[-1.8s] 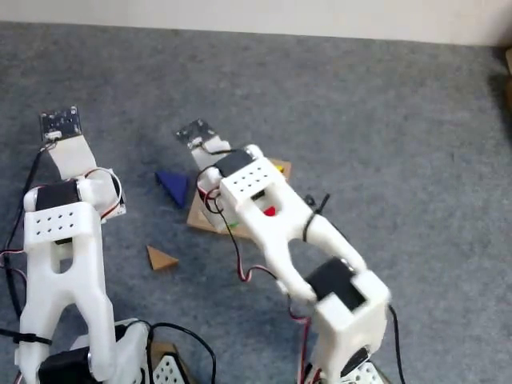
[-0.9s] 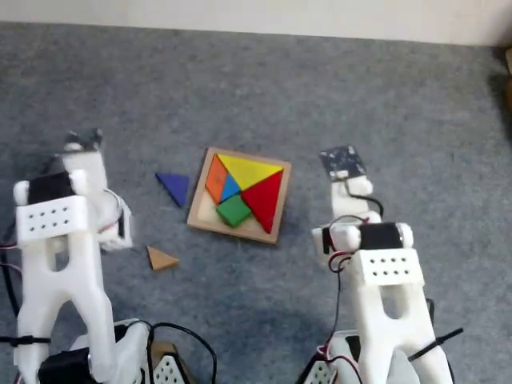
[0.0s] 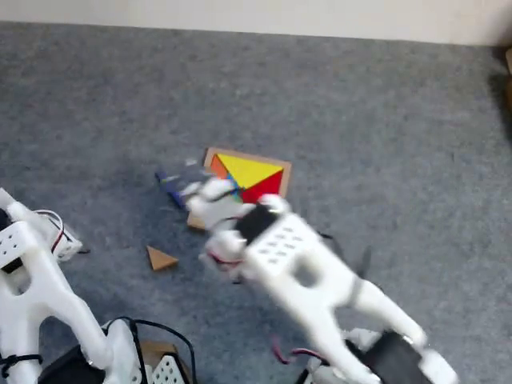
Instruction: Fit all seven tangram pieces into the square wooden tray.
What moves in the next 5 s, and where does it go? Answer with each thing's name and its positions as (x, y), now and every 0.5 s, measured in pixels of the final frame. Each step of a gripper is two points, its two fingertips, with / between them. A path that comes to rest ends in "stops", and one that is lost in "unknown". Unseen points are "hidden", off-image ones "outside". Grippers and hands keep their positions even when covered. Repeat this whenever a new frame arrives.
tan wooden triangle: (160, 258) hidden hidden hidden hidden (219, 250) (229, 249) hidden hidden hidden (234, 246)
left gripper: (89, 252)/(83, 254) (76, 257)/(71, 259) stops
right gripper: (227, 270)/(236, 261) (165, 270)/(175, 252) (154, 269)/(164, 251) (154, 266)/(164, 251) (188, 258)/(200, 246) (225, 245)/(240, 235) (268, 224)/(284, 215) (252, 243)/(267, 232) (228, 259)/(243, 246) (225, 256)/(240, 244) (226, 251)/(241, 242)

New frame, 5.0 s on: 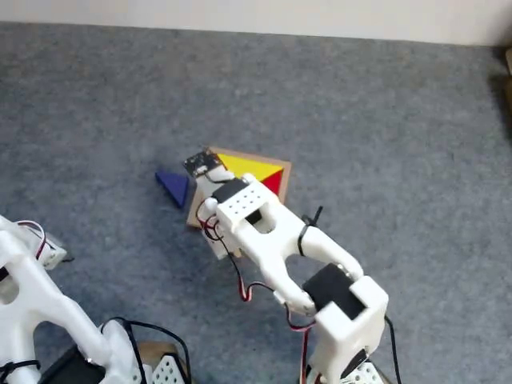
tan wooden triangle: (234, 246) hidden hidden hidden (255, 204) (256, 208) (257, 216) (258, 225) (258, 225) hidden hidden
right gripper: (226, 251)/(241, 242) (231, 222)/(247, 217) (234, 218)/(251, 217) (246, 209)/(263, 209) (250, 200)/(266, 196) (250, 203)/(266, 199) (254, 210)/(268, 205) (262, 214)/(271, 210) (263, 211)/(271, 208) (251, 228)/(259, 224) (251, 226)/(259, 222)

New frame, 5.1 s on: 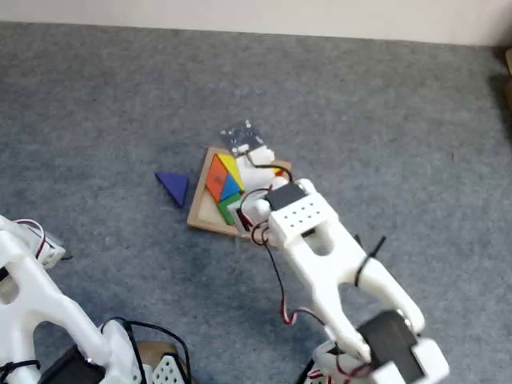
dark blue-purple triangle: (174, 186) (174, 186) (174, 186) (174, 186) (175, 188) (178, 190) hidden hidden hidden hidden (210, 192)
left gripper: (72, 257)/(67, 258) (93, 214)/(86, 218) (68, 226)/(62, 230) (53, 243)/(48, 246) (55, 248)/(51, 250) stops
right gripper: (251, 226)/(259, 222) (286, 220)/(294, 217) (230, 211)/(241, 204) (176, 198)/(192, 187) (166, 192)/(184, 180) (170, 193)/(187, 182) (169, 199)/(186, 187) (169, 204)/(185, 192) (170, 202)/(186, 190) (177, 196)/(193, 184) (201, 198)/(218, 186)

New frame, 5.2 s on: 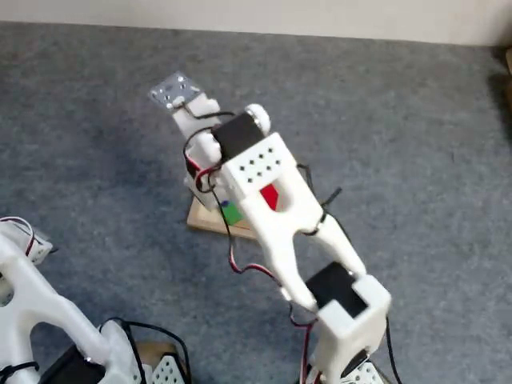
dark blue-purple triangle: (225, 193) (229, 183) (228, 184) hidden hidden hidden (217, 212) stops
right gripper: (216, 199)/(233, 187) (223, 194)/(239, 182) (224, 195)/(240, 183) (223, 207)/(239, 195) (213, 220)/(228, 207) (207, 221)/(221, 207) (211, 214)/(227, 201) (208, 213)/(223, 200) (208, 212)/(224, 201) stops

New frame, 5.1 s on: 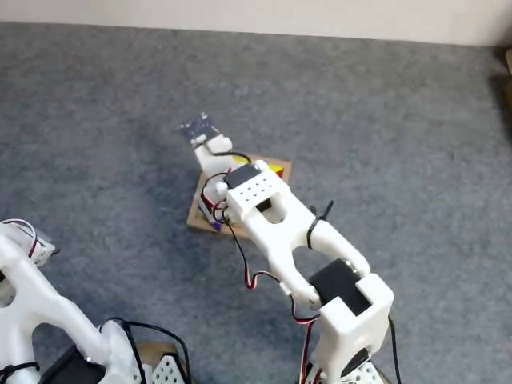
left gripper: (60, 250)/(55, 253) (60, 250)/(55, 253) (60, 250)/(55, 253) (60, 250)/(55, 253) (60, 250)/(55, 253) (60, 250)/(55, 253) (62, 249)/(57, 252) (72, 238)/(67, 240) (95, 208)/(89, 210) (114, 198)/(108, 199) (122, 201)/(117, 201)
right gripper: (209, 217)/(225, 205) (209, 220)/(221, 205) (209, 222)/(218, 204) (207, 217)/(217, 201) (209, 221)/(217, 211) (211, 222)/(218, 215) (212, 217)/(218, 211) (223, 210)/(230, 204) (265, 206)/(271, 202) (291, 212)/(298, 210) (299, 211)/(306, 210)

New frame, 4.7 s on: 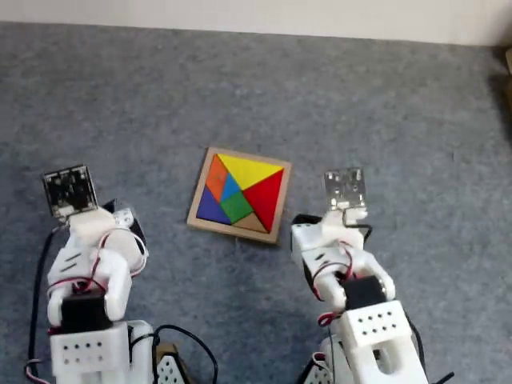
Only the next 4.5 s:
left gripper: (120, 200)/(114, 200) (125, 204)/(119, 204) (133, 222)/(127, 222) (138, 241)/(131, 241) (139, 253)/(132, 253) (139, 261)/(133, 261) stops
right gripper: (297, 217)/(304, 215) (304, 208)/(310, 207) (319, 211)/(325, 211) (318, 247)/(324, 247) (318, 261)/(325, 261) (318, 270)/(325, 270) stops

